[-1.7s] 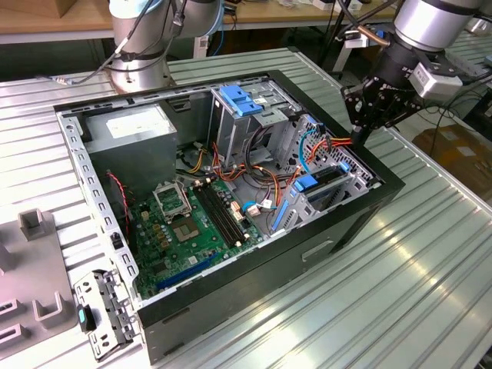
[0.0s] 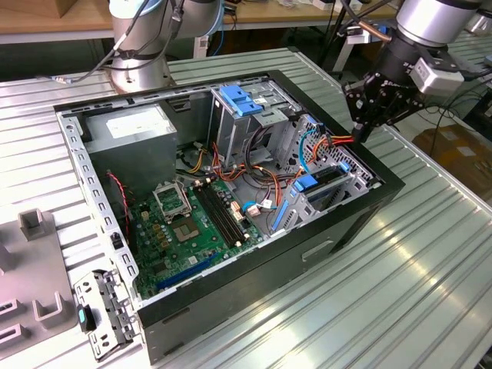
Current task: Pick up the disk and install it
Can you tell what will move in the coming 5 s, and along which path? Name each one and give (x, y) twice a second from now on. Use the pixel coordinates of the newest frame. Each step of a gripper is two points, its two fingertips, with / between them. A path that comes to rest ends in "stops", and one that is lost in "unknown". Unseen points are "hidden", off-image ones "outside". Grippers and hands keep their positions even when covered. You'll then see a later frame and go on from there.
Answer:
gripper: (355, 138)/(359, 138) (354, 139)/(357, 139) (350, 140)/(354, 140) (348, 141)/(351, 141) (346, 142)/(350, 142) (344, 142)/(348, 143) stops

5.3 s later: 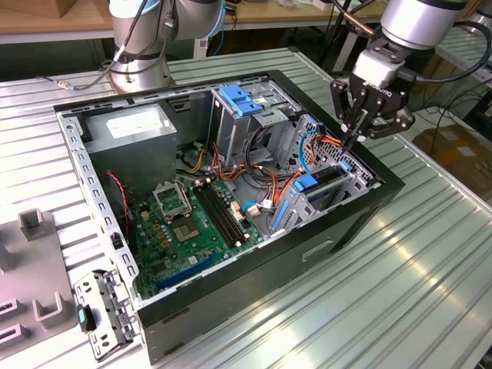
multicoloured power cable: (324, 142) (323, 142) (322, 143) (322, 144) (321, 145) (320, 146) (320, 147) (319, 148) (319, 150) stops
gripper: (345, 145)/(349, 147) (343, 146)/(346, 148) (340, 147)/(344, 149) (340, 147)/(344, 150) (339, 148)/(342, 150) (337, 150)/(340, 152) (336, 152)/(339, 155) (334, 156)/(337, 158) (333, 158)/(336, 160) (332, 162)/(334, 164) (330, 163)/(333, 166)

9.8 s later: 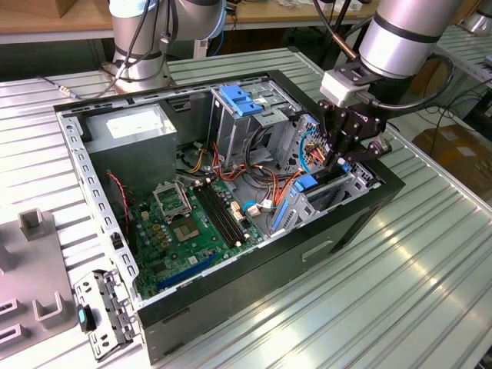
gripper: (328, 166)/(331, 169) (329, 160)/(335, 166) (332, 162)/(333, 163) (333, 162)/(333, 162) (333, 162)/(333, 162) (333, 161)/(333, 162) (332, 162)/(332, 162) (328, 163)/(329, 164) (332, 157)/(332, 157) (336, 149)/(336, 149) (341, 138)/(341, 138)

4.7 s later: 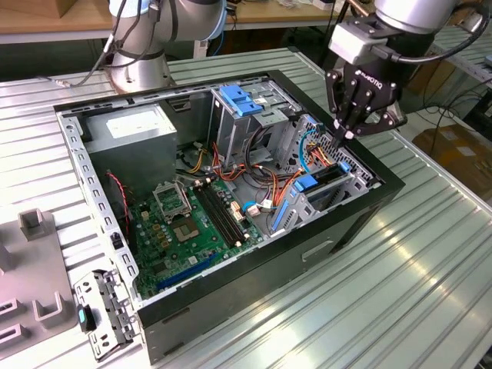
gripper: (337, 145)/(338, 146) (342, 136)/(342, 136) (342, 136)/(342, 136) (336, 130)/(336, 131) (326, 123)/(326, 123) (322, 121)/(322, 122) (319, 126)/(319, 126) (314, 126)/(319, 131) (313, 127)/(318, 132) (321, 134)/(327, 138) (322, 137)/(329, 141)

